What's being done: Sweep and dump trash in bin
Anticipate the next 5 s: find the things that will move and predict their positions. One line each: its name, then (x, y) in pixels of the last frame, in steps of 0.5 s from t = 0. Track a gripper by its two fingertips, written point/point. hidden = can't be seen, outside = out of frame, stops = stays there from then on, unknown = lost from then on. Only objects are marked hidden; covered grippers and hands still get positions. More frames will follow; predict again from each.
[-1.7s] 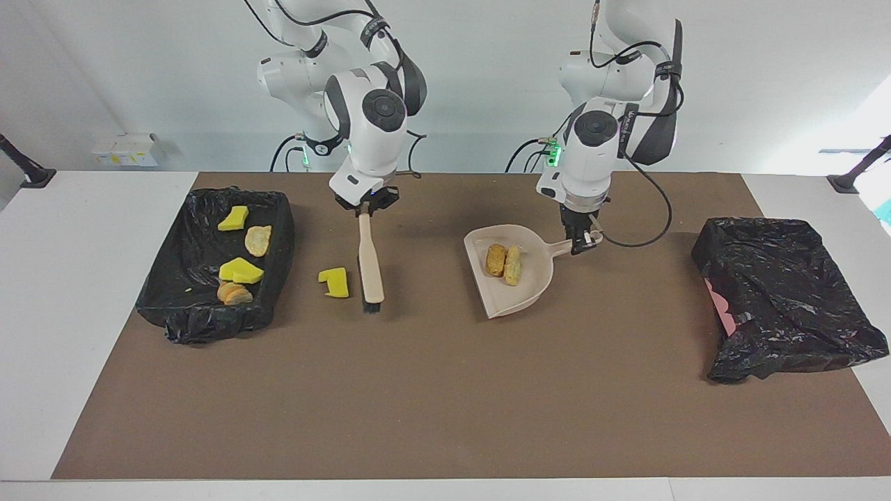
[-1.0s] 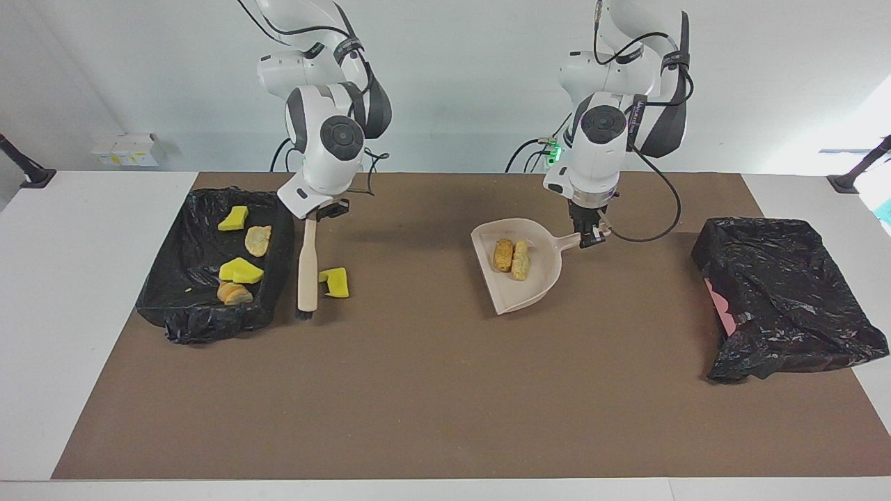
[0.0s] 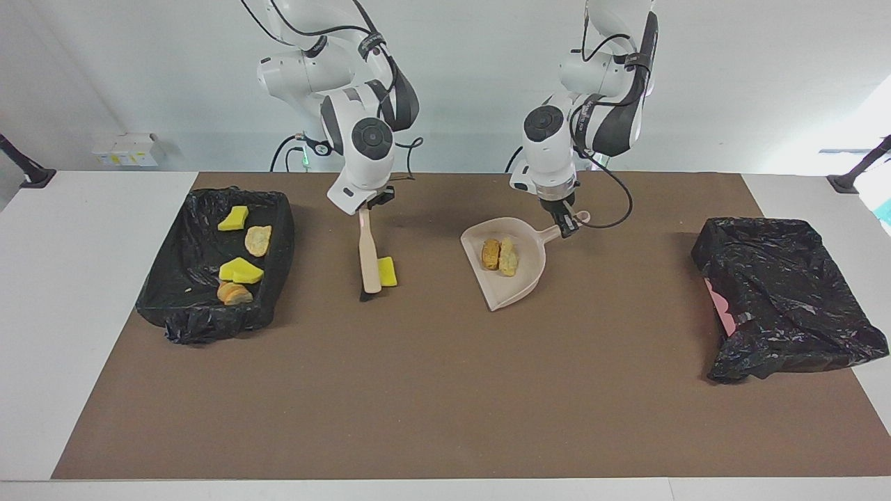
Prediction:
beige hand brush: (368, 252) (414, 236) (453, 221) (460, 214) (460, 206) (455, 202) (456, 196) (469, 191) (476, 197) stops
beige dustpan: (508, 260) (494, 255) (482, 252) (479, 253) (492, 263) (528, 274) (581, 275) (645, 266) (722, 259) (783, 263) (821, 265)
yellow sponge piece: (384, 271) (433, 259) (470, 247) (473, 253) (479, 263) (509, 271) (564, 270) (629, 262) (706, 256) (763, 260) (785, 270)
brown nugget-like food piece: (490, 253) (480, 247) (485, 238) (485, 239) (497, 248) (531, 258) (584, 256) (646, 247) (721, 241) (779, 241) (789, 245)
pale yellow food piece: (507, 257) (495, 252) (497, 248) (494, 251) (506, 260) (543, 269) (597, 270) (662, 261) (739, 254) (797, 254) (813, 256)
robot's left gripper: (560, 228)/(566, 236) (549, 229)/(554, 237) (535, 231)/(539, 239) (534, 236)/(537, 245) (539, 243)/(543, 252) (584, 256)/(589, 266) (644, 256)/(651, 267) (708, 248)/(717, 260) (793, 235)/(804, 246) (856, 232)/(867, 243) outside
robot's right gripper: (361, 207)/(371, 207) (406, 193)/(416, 192) (433, 180)/(443, 177) (440, 172)/(450, 170) (437, 161)/(447, 158) (434, 161)/(444, 158) (437, 154)/(447, 153) (466, 155)/(475, 155) (471, 163)/(480, 163) stops

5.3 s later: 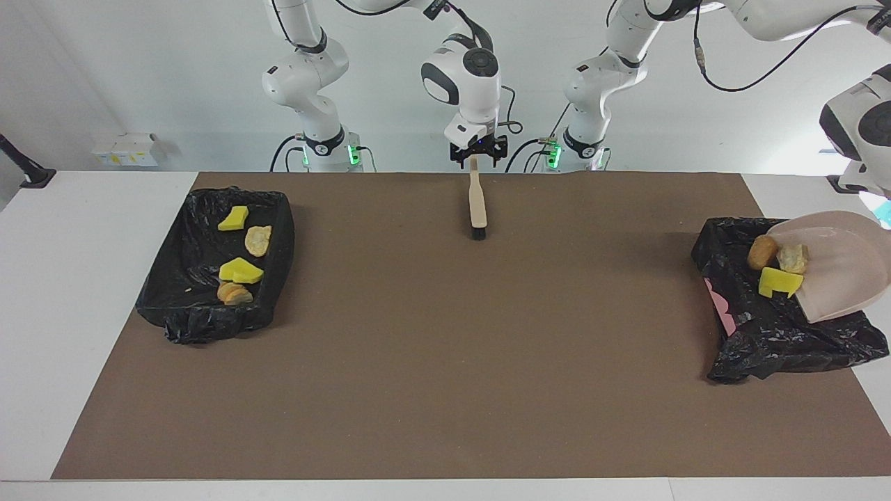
beige dustpan: (838, 263) (850, 244) (824, 242) (748, 266) (686, 288) (630, 291) (555, 299) (506, 311) (480, 315) stops
brown nugget-like food piece: (762, 252) (747, 248) (739, 246) hidden (739, 246) stops
robot's left gripper: outside outside outside (787, 199)/(803, 206) (688, 220)/(703, 223) (603, 227)/(617, 227) (532, 234)/(546, 234) (481, 258)/(493, 257) (465, 261)/(480, 260) (478, 263)/(516, 259) (545, 272)/(585, 268)
robot's right gripper: (464, 167)/(493, 165) (426, 156)/(463, 153) (346, 159)/(389, 155) (292, 177)/(342, 179) (262, 175)/(311, 179) (252, 168)/(300, 175) stops

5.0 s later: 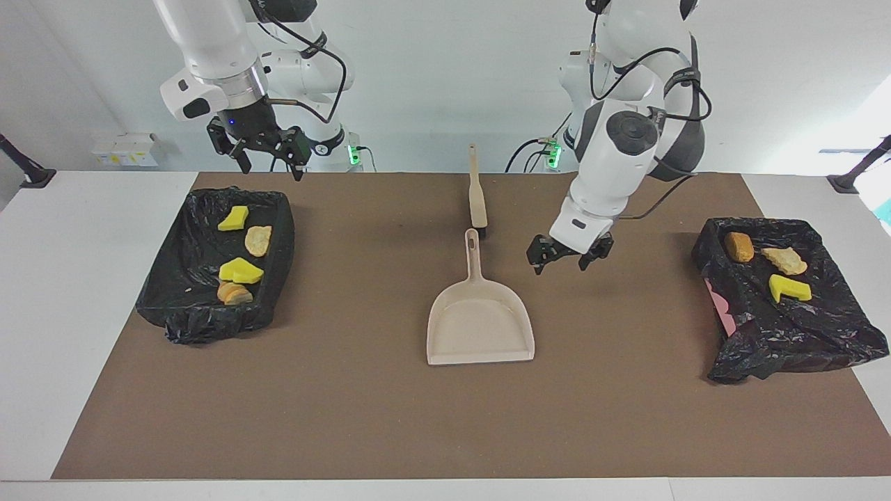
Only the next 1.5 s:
robot's left gripper: (539, 272)/(580, 267) (614, 263)/(658, 262) (666, 255)/(712, 258) (682, 230)/(730, 232)

